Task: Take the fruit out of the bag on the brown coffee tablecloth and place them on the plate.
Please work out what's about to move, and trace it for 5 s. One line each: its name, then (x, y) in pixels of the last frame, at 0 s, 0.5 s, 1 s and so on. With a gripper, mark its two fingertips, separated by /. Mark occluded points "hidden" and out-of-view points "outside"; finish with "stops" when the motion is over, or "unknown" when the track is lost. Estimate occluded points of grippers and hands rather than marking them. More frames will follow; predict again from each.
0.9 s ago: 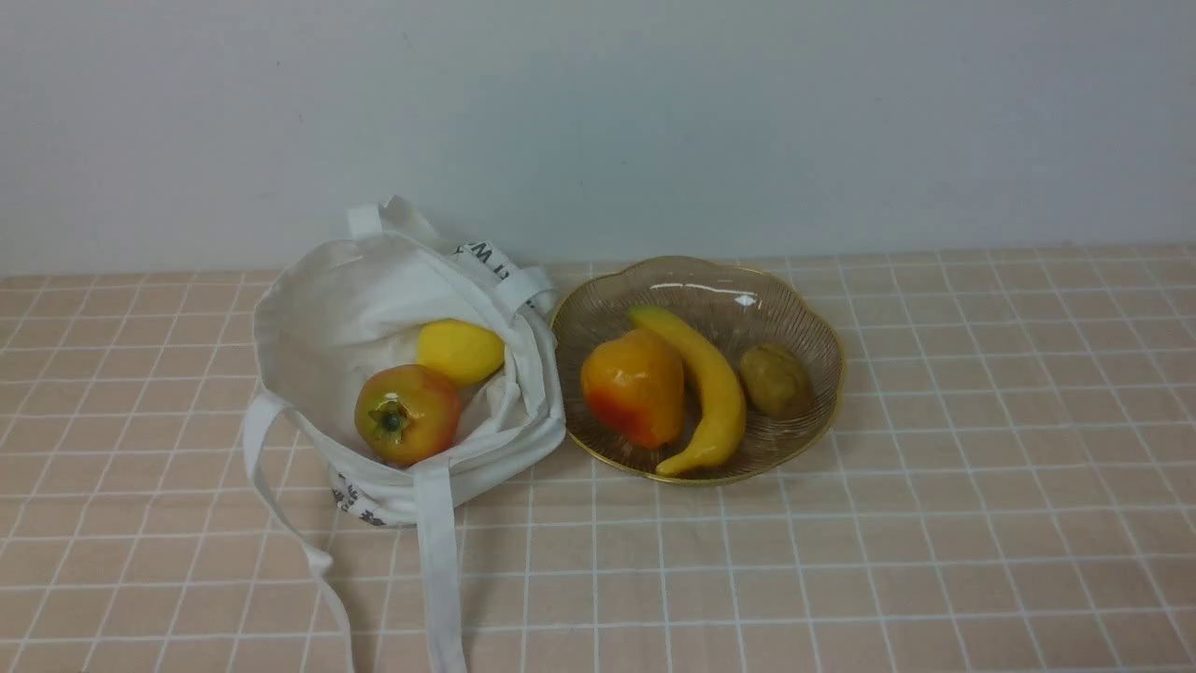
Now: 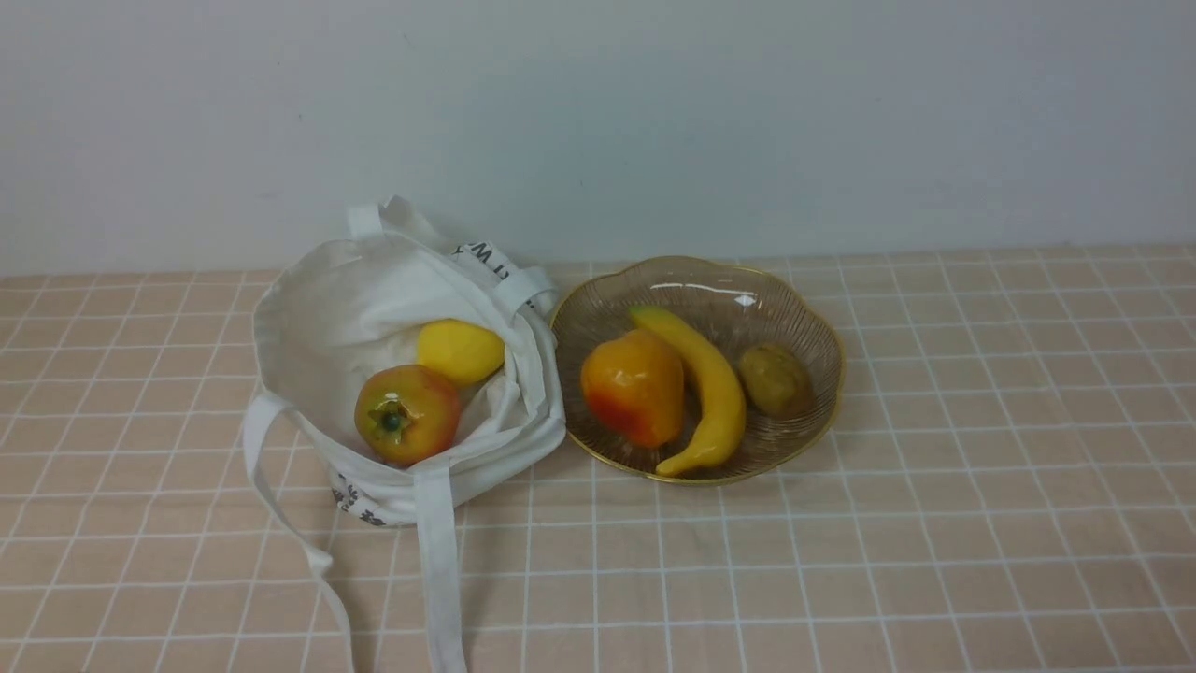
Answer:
red-orange tomato: (407, 415) (407, 415) (407, 415) (407, 415) (407, 415) (407, 415) (407, 415) (407, 415) (415, 415) (387, 414) (506, 339)
robot's left gripper: outside outside outside outside (150, 565)/(150, 565) (186, 563)/(186, 563) (358, 364)/(379, 369) (352, 359)/(444, 383) (375, 393)/(459, 418) (358, 399)/(438, 422) (366, 232)/(463, 239)

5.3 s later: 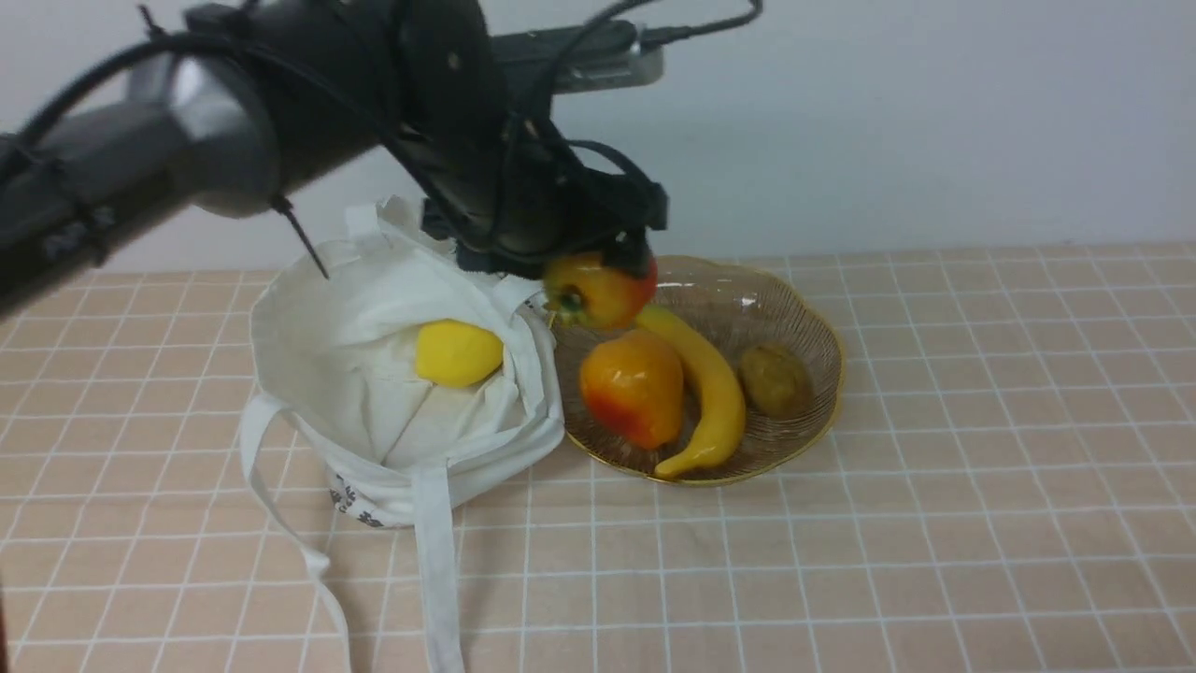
red-orange tomato: (602, 284) (705, 331) (695, 355) (691, 385) (690, 411) stops
orange-red pear: (634, 387) (628, 385) (611, 378) (604, 371) stops
yellow banana: (708, 391) (708, 391) (716, 388) (724, 384) stops
brown kiwi: (774, 380) (774, 380) (776, 373) (780, 364) stops
robot's left gripper: (548, 264)/(637, 261) (657, 314)/(746, 318) (672, 273)/(760, 279) (505, 16)/(505, 16) (196, 236)/(196, 236) (177, 596)/(177, 596) (195, 639)/(195, 639) (183, 638)/(183, 638) (52, 645)/(53, 645) outside outside

